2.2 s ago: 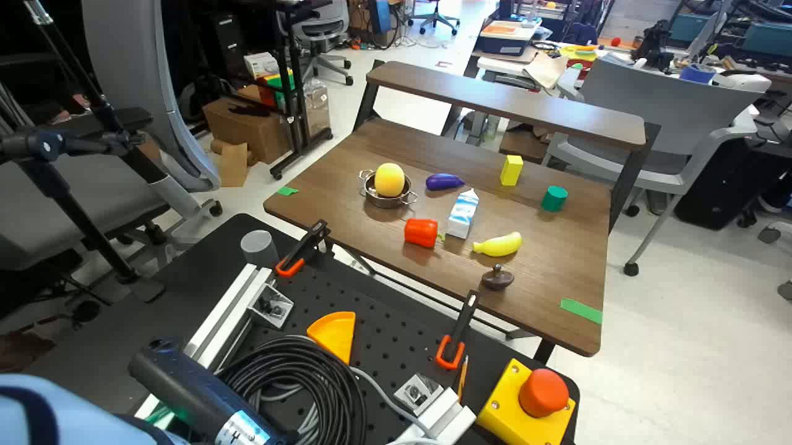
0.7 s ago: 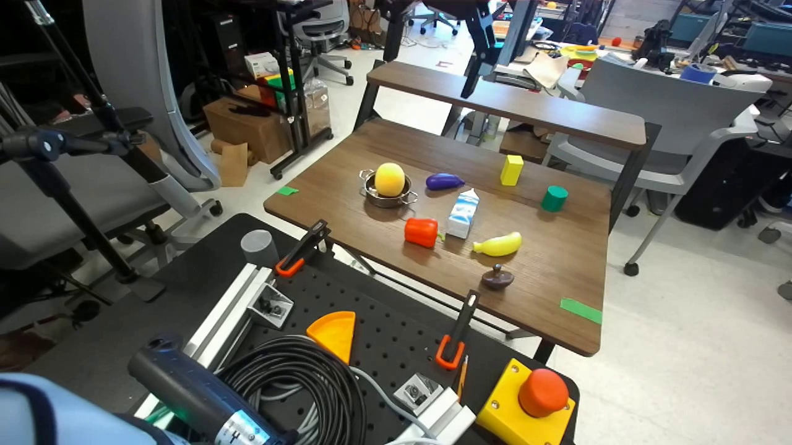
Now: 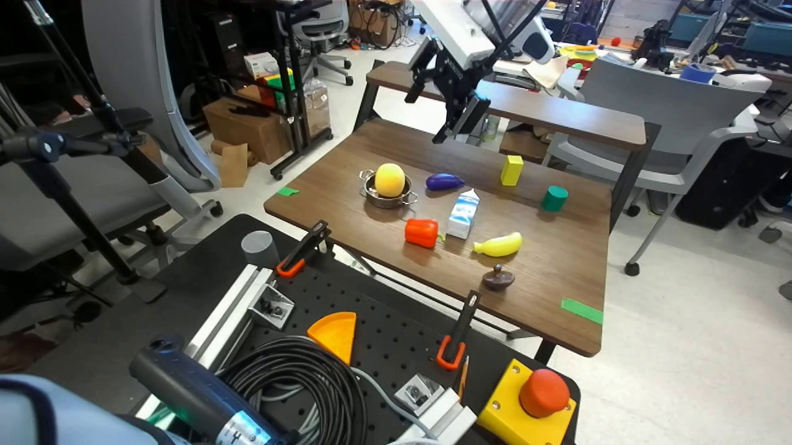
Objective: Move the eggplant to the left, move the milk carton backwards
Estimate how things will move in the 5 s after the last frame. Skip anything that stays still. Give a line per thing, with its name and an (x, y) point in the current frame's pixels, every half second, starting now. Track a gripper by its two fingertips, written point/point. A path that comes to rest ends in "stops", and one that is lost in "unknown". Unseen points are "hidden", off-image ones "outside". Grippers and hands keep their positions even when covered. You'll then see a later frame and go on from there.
purple toy eggplant: (444, 182) (444, 182) (444, 182) (444, 182) (444, 182) (442, 173) (429, 158) (410, 147) (398, 149) (395, 157) (396, 159)
gripper: (436, 142)/(410, 105) (438, 159)/(425, 130) (439, 180)/(430, 156) (444, 186)/(437, 166) (443, 189)/(438, 175) (442, 181)/(439, 174) (429, 165)/(424, 159) (409, 151)/(404, 145) (396, 160)/(390, 155) (397, 164)/(387, 157) (403, 161)/(385, 148)

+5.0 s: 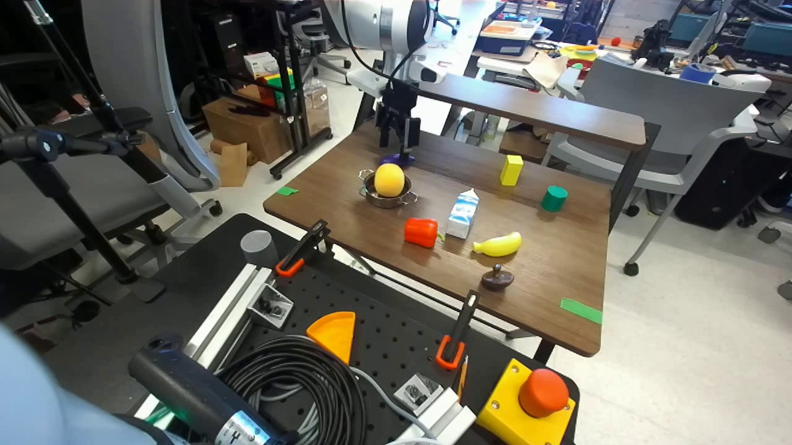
blue and white milk carton: (463, 214) (463, 214) (463, 214) (463, 214) (464, 215) (468, 220) (453, 216) (455, 217) (460, 206) (463, 177) (456, 153)
gripper: (403, 161)/(385, 148) (418, 150)/(399, 136) (449, 171)/(429, 154) (471, 195)/(450, 175) (486, 218)/(459, 197) (511, 222)/(468, 209) (479, 216)/(434, 209) (477, 227)/(437, 221) (473, 214)/(452, 211) (476, 186)/(456, 182) (470, 158)/(453, 152)

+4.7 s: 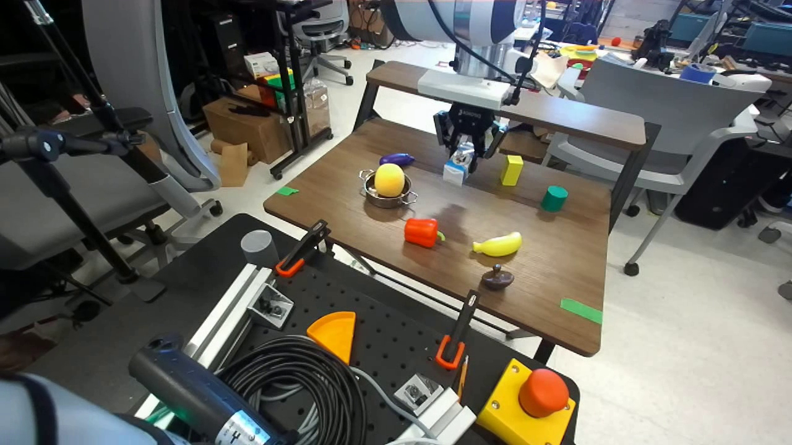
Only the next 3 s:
blue and white milk carton: (459, 163) (454, 145) (452, 150) (452, 153) (453, 157) stops
gripper: (472, 172)/(454, 167) (467, 153)/(451, 147) (464, 158)/(449, 153) (462, 168)/(448, 163) (466, 168)/(443, 160) (472, 157)/(441, 147) (472, 151)/(437, 142)

